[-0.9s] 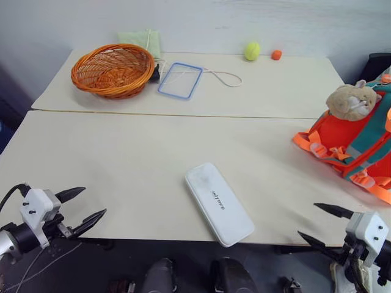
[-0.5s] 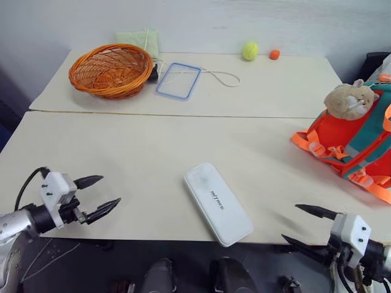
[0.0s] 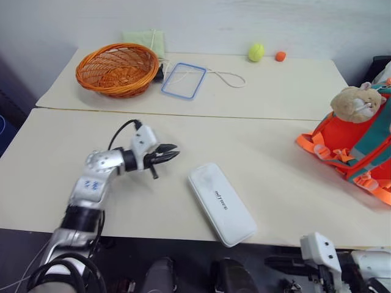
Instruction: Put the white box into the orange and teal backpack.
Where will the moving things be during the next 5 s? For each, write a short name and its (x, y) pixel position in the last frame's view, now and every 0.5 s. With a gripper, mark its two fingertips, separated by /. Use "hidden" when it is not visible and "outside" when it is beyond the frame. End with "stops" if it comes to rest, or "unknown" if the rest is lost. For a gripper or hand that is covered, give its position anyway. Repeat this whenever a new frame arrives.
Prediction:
white box: (221, 203) (221, 203) (222, 203) (223, 203) (222, 202) (222, 195) (228, 196) (225, 196) (218, 195) (212, 191) (196, 180)
left gripper: (178, 146)/(180, 152) (199, 159)/(201, 164) (199, 159)/(200, 163) (199, 159)/(200, 161) (196, 163)/(197, 165) (185, 174)/(186, 176) (165, 187)/(166, 189) (178, 192)/(181, 189) (196, 195)/(202, 189) (200, 194)/(203, 190) (185, 189)/(187, 185)
right gripper: (265, 260)/(265, 262) (237, 228)/(237, 231) (240, 238)/(240, 240) (244, 247)/(244, 250) (248, 237)/(248, 239) (260, 207)/(260, 209) (266, 190)/(266, 192) (262, 190)/(262, 192) (256, 190)/(256, 193) (270, 191)/(266, 195) (347, 182)/(328, 193)

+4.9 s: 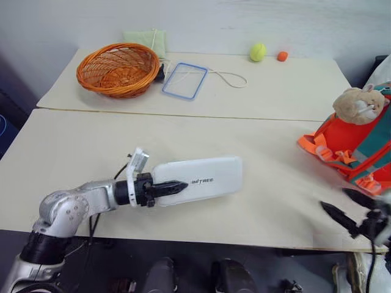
white box: (197, 180) (192, 178) (167, 161) (142, 144) (136, 130) (182, 128) (228, 127) hidden hidden hidden hidden
orange and teal backpack: (363, 140) (363, 140) (321, 140) (278, 140) (252, 139) (253, 139) (255, 139) (253, 137) (253, 135) (251, 134) (248, 135)
plush hamster keychain: (356, 104) (356, 104) (302, 122) (249, 139) (215, 149) (211, 145) (207, 141) (204, 137) (206, 130) (189, 112) (166, 122)
left gripper: (186, 189)/(189, 184) (178, 190)/(180, 186) (156, 176)/(157, 171) (134, 161)/(133, 156) (129, 149)/(128, 145) (174, 138)/(173, 139) (218, 127)/(218, 133) (220, 125)/(221, 142) (205, 122)/(209, 153) (184, 111)/(192, 133) (156, 126)/(162, 139)
right gripper: (342, 189)/(319, 201) (368, 156)/(366, 159) (322, 162)/(319, 167) (277, 168)/(271, 174) (247, 170)/(240, 177) (242, 171)/(236, 177) (238, 172)/(231, 178) (234, 169)/(228, 174) (234, 164)/(228, 169) (233, 163)/(226, 167) (246, 163)/(239, 172)

